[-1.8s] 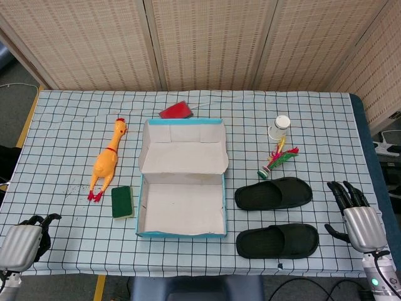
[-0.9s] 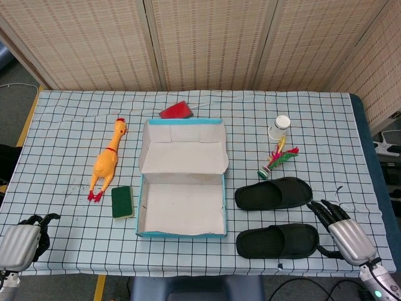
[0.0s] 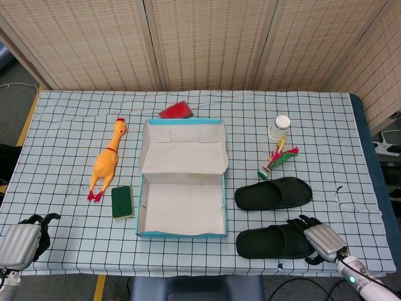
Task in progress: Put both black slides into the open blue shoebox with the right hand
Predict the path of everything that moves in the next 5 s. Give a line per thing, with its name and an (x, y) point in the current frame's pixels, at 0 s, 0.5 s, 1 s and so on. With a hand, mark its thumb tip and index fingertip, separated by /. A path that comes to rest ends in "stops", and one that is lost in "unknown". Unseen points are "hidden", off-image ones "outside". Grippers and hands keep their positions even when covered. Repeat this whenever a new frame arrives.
black slide sandal: (278, 241) (278, 241) (278, 239) (279, 234) (264, 228) (229, 219) (190, 218) (178, 213) (175, 208) (178, 203) (187, 205)
open blue shoebox: (182, 179) (182, 179) (182, 179) (182, 179) (182, 179) (182, 179) (183, 179) (183, 174) (182, 172) stops
right robot hand: (305, 259)/(287, 221) (304, 259)/(286, 222) (302, 256)/(285, 221) (303, 252)/(288, 217) (289, 246)/(274, 209) (255, 236)/(239, 198) (218, 233)/(201, 197) (206, 228)/(189, 193) (206, 225)/(189, 189) (209, 220)/(192, 184) (213, 219)/(197, 187)

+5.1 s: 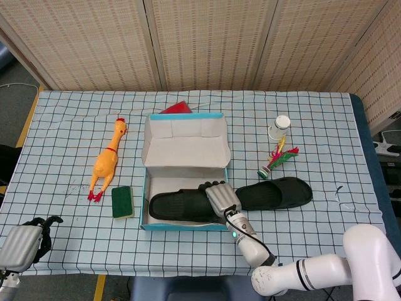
right robot hand: (214, 219)/(199, 187) (210, 215)/(195, 182) (233, 212)/(218, 174) (272, 206)/(255, 168) (283, 212)/(269, 175) (285, 215)/(272, 178) (283, 210)/(273, 175) (282, 210)/(272, 173) (282, 211)/(272, 174) (283, 211)/(273, 179) (286, 208)/(277, 176)

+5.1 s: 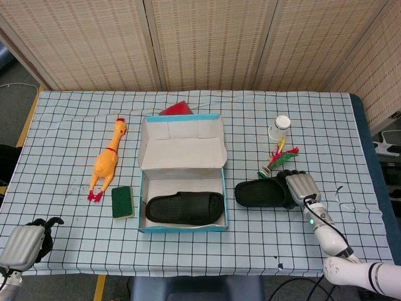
black slide sandal: (185, 208) (185, 208) (185, 208) (185, 208) (185, 208) (185, 209) (185, 210) (184, 213) (187, 213) (186, 218) (186, 218)
black slide sandal: (274, 191) (264, 179) (213, 177) (190, 177) (179, 178) (177, 180) (178, 183) (180, 187) (184, 189) (182, 193) (182, 193)
right robot hand: (286, 207)/(278, 175) (278, 199)/(269, 161) (234, 198)/(221, 162) (211, 196)/(197, 162) (197, 194)/(182, 162) (192, 195)/(177, 166) (193, 197)/(178, 168) (194, 200)/(180, 172) (199, 201)/(187, 174) (197, 202)/(181, 171) (198, 204)/(180, 174)

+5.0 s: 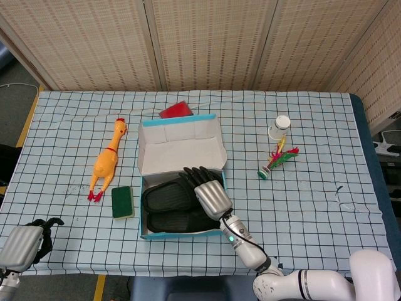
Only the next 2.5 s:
black slide sandal: (182, 193) (184, 192) (188, 192) stops
right robot hand: (198, 204)/(180, 174) (198, 206)/(188, 185) (197, 208)/(188, 189) (200, 208)/(192, 186) (222, 204)/(217, 179) (251, 198)/(248, 177)

